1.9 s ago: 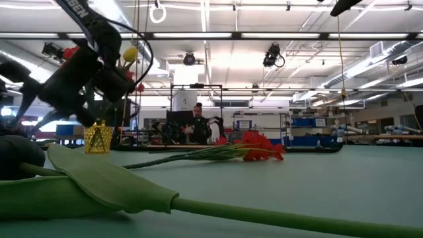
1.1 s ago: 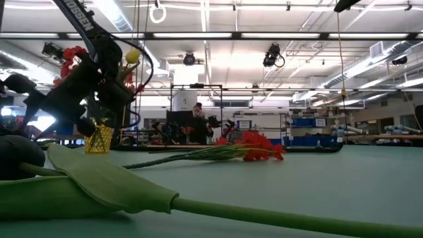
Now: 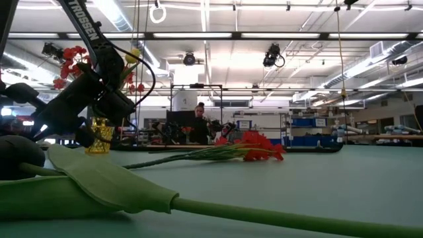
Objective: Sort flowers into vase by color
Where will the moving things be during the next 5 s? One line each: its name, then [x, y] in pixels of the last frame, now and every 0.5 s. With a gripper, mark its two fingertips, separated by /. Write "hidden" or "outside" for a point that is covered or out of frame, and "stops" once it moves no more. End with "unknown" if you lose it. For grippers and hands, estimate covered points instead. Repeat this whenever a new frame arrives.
yellow tulip: [38, 144] [42, 146] [55, 144] [77, 147] [101, 152] [109, 153] [109, 153] [118, 153] [144, 127] [170, 46] [130, 9]
robot's left gripper: [28, 143]/[27, 143] [46, 139]/[46, 139] [84, 118]/[84, 118] [162, 76]/[159, 75] [161, 91]/[176, 83] [112, 134]/[142, 131] [99, 161]/[127, 159] [114, 166]/[118, 166] [131, 150]/[132, 150] [173, 42]/[173, 42] [129, 22]/[129, 22]
robot's right gripper: outside/[346, 5] outside/[345, 5] outside/[362, 5] outside outside/[350, 3] [343, 5]/[349, 18] [335, 14]/[340, 25] [341, 11]/[345, 23] [336, 13]/[341, 25] [326, 14]/[333, 26] [314, 23]/[321, 31]

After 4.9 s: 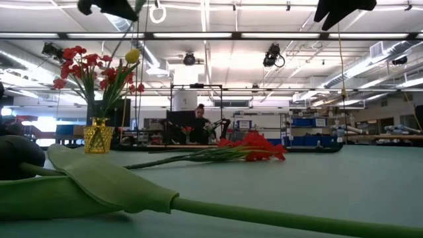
yellow tulip: [136, 8] [114, 12] [111, 28] [110, 37] [109, 46] [106, 62] [111, 65] stops
robot's left gripper: [137, 19]/[137, 19] [116, 31]/[116, 31] [111, 53]/[111, 53] [109, 65]/[110, 65] [107, 73]/[111, 73] [89, 72]/[103, 71] [70, 76]/[83, 77] [68, 57]/[80, 52] [68, 38]/[75, 21] outside outside
robot's right gripper: [317, 22]/[324, 30] [311, 27]/[316, 33] [309, 28]/[315, 34] [307, 26]/[313, 33] [305, 30]/[311, 37] [303, 29]/[312, 39] [302, 35]/[312, 45] [305, 42]/[315, 52] [364, 41]/[369, 56] outside outside

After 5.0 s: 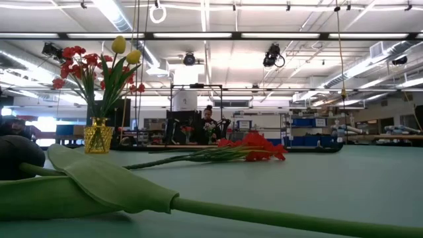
flower with long green stem: hidden hidden [274, 20] [236, 24] [216, 31] [204, 37] [194, 48] [206, 38] [197, 42] [186, 34] [177, 13]
robot's left gripper: outside outside outside outside outside outside [231, 12]/[231, 12] outside [225, 15]/[225, 15] outside outside
robot's right gripper: outside outside outside outside outside outside outside outside outside outside/[273, 0] outside

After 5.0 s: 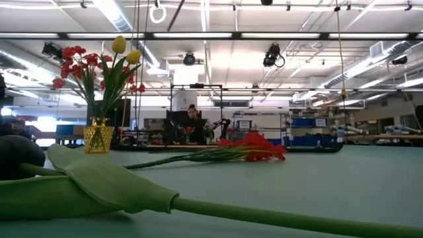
flower with long green stem: [177, 13] [176, 14] [175, 15] [175, 16] [174, 15] [165, 13] [161, 14] [195, 27] hidden hidden hidden

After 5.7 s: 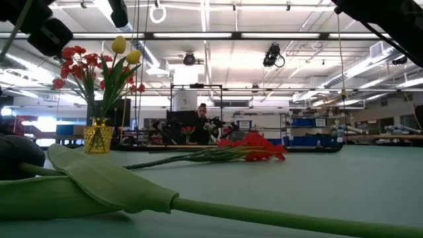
flower with long green stem: [16, 28] [11, 15] [7, 10] hidden hidden hidden hidden hidden hidden hidden hidden
robot's right gripper: outside outside outside outside outside outside outside outside outside [153, 16]/[172, 33] [195, 65]/[218, 75]

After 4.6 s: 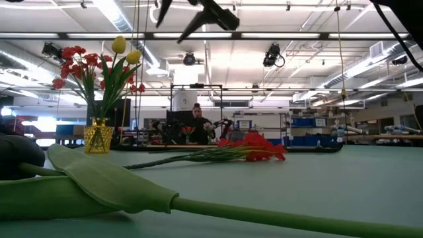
red flower bunch: [225, 153] [225, 153] [225, 153] [225, 153] [225, 153] [225, 153] [222, 153] [212, 153] [202, 150] [187, 36] [169, 9]
robot's left gripper: outside outside outside outside outside [126, 22]/[130, 12] [130, 24]/[134, 16] [129, 25]/[133, 17] [128, 25]/[133, 17] [139, 18]/[144, 7] outside
robot's right gripper: [158, 25]/[178, 40] [200, 66]/[224, 75] outside/[237, 6] outside [254, 45]/[259, 49] [231, 92]/[247, 107] [208, 139]/[235, 160] [192, 160]/[209, 174] [191, 153]/[192, 154] [181, 45]/[181, 46] outside

